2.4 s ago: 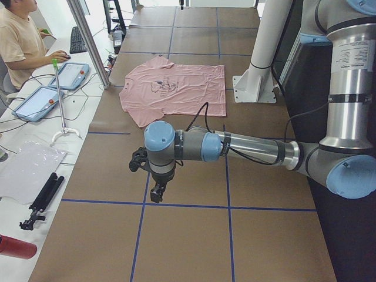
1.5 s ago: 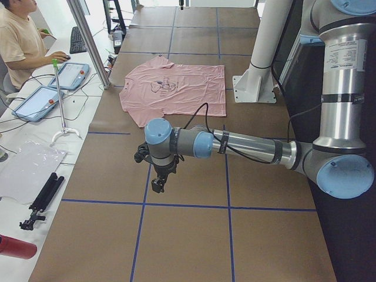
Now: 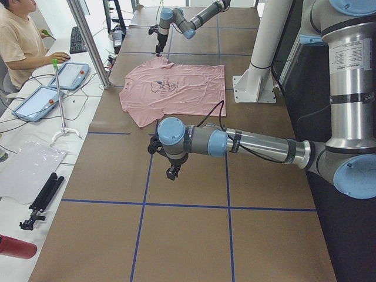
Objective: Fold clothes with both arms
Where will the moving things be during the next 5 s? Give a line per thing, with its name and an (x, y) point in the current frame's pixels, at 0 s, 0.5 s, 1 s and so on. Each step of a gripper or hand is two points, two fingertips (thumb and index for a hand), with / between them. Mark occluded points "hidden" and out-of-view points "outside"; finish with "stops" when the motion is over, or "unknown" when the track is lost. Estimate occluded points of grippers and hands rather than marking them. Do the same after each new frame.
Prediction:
robot's left gripper: (176, 175)/(186, 157) (177, 173)/(187, 156) (177, 173)/(187, 155) (177, 172)/(187, 155) (177, 172)/(187, 154) (180, 168)/(190, 151) (179, 164)/(189, 147) (159, 146)/(167, 129) (149, 126)/(153, 112) (138, 131)/(140, 119) (140, 132)/(142, 121)
robot's right gripper: (159, 57)/(162, 53) (158, 57)/(161, 54) (158, 57)/(161, 54) (159, 58)/(161, 55) (159, 57)/(159, 57) (157, 66)/(157, 65) (151, 69)/(152, 68) (152, 58)/(156, 54) (163, 45)/(167, 42) (167, 42)/(171, 40) (168, 43)/(171, 41)

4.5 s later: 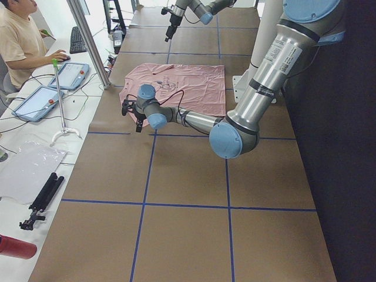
hand on the right: (63, 53)/(70, 56) (63, 53)/(70, 56) (62, 53)/(68, 56) (59, 52)/(64, 56) (48, 53)/(51, 58) (37, 53)/(39, 60) (26, 57)/(29, 64) (15, 61)/(19, 68) (9, 63)/(13, 70) stops
robot's left gripper: (138, 131)/(141, 118) (140, 132)/(141, 121) (142, 132)/(143, 124) (141, 122)/(141, 122) (142, 109)/(142, 109) (140, 102)/(140, 102) (146, 97)/(146, 97) (154, 99)/(156, 89) (165, 99)/(165, 87) (169, 99)/(168, 87) (169, 100)/(168, 88)
robot's right gripper: (167, 42)/(171, 40) (168, 43)/(171, 41) (168, 44)/(172, 41) (168, 45)/(172, 42) (168, 47)/(172, 44) (170, 49)/(174, 46) (170, 50)/(174, 47) (172, 52)/(176, 50) (192, 61)/(196, 59) (214, 66)/(219, 63) (220, 68)/(226, 65)

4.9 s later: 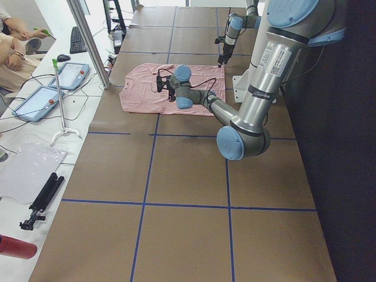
green-handled reacher stick: (46, 33) (46, 33) (46, 33) (46, 33) (45, 34) (44, 36) (43, 37) (42, 22) (38, 21) (32, 26) (31, 26)
hand on the left: (43, 30)/(47, 35) (42, 30)/(46, 35) (42, 30)/(46, 35) (42, 31)/(46, 35) (41, 31)/(45, 36) (38, 33)/(41, 37) (35, 34)/(38, 39) (22, 24)/(25, 29) (13, 25)/(16, 30) (7, 29)/(10, 34) outside
hand on the right: (9, 63)/(13, 70) (11, 68)/(15, 75) stops
robot's left gripper: (169, 99)/(168, 87) (169, 101)/(168, 89) (169, 100)/(168, 89) (169, 101)/(168, 89) (170, 98)/(169, 86) (188, 94)/(186, 81) (214, 109)/(211, 97) (224, 115)/(220, 105) (224, 118)/(221, 108) (224, 119)/(220, 110) (222, 113)/(222, 112)

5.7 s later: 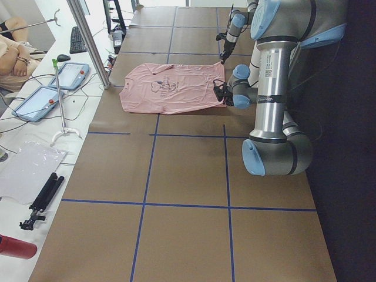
pink T-shirt: (173, 88) (171, 88) (168, 89) (162, 89) (157, 89) stops
robot's left gripper: (224, 103)/(224, 103) (229, 89)/(229, 89) (205, 92)/(205, 92) (170, 96)/(170, 96) (151, 101)/(151, 101) (144, 104)/(144, 104) (141, 106)/(141, 105) (140, 109)/(140, 109) (140, 110)/(140, 110) (141, 108)/(140, 106) (141, 102)/(140, 99)
robot's right gripper: (223, 65)/(223, 64) (220, 56)/(220, 55) (195, 55)/(195, 55) (169, 54)/(169, 54) (153, 55)/(153, 54) (145, 59)/(146, 59) (143, 58)/(143, 58) (142, 59)/(142, 59) (142, 60)/(142, 60) (140, 61)/(144, 58) (147, 58)/(151, 56)

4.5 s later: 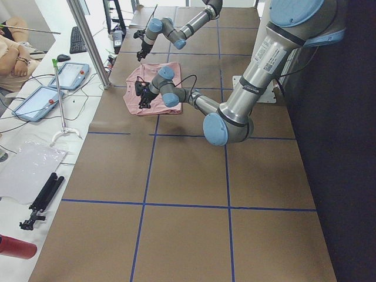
pink T-shirt: (154, 89) (154, 89) (154, 89) (154, 89) (154, 89) (154, 89) (161, 85) (168, 81) (193, 76) (202, 75) (202, 75)
robot's left gripper: (141, 109)/(140, 106) (141, 103)/(140, 99) (141, 102)/(141, 98) (142, 104)/(142, 100) (142, 105)/(142, 101) (142, 105)/(142, 102) (143, 106)/(142, 102) (144, 104)/(143, 100) (151, 98)/(150, 94) (168, 89)/(167, 85) (191, 98)/(189, 93)
robot's right gripper: (140, 61)/(144, 59) (146, 58)/(150, 56) (167, 60)/(171, 57) (176, 64)/(181, 62) (175, 65)/(181, 62) (176, 65)/(178, 64) (177, 63)/(177, 63) (198, 57)/(198, 57) (231, 59)/(231, 59) (231, 60)/(233, 57) (202, 51)/(209, 49)

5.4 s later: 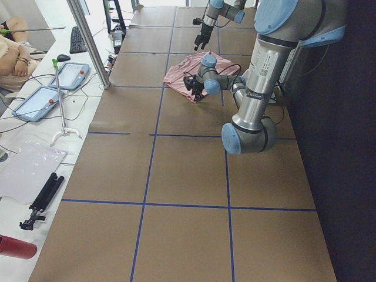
pink T-shirt: (202, 75) (202, 75) (198, 78) (192, 82) (187, 86) (180, 89) (172, 91) (166, 93) stops
robot's left gripper: (195, 101)/(193, 96) (195, 103)/(193, 98) (194, 101)/(193, 100) (182, 98)/(182, 98) (152, 98)/(152, 98) (128, 104)/(128, 104) (126, 107)/(125, 102) (131, 103)/(130, 97) (132, 103)/(131, 96) (133, 101)/(133, 95) (136, 99)/(135, 93)
robot's right gripper: (196, 51)/(202, 50) (196, 51)/(202, 50) (196, 51)/(202, 50) (196, 51)/(202, 50) (196, 51)/(202, 50) (195, 51)/(202, 51) (195, 62)/(201, 62) (192, 75)/(198, 73) (191, 81)/(197, 79) stops

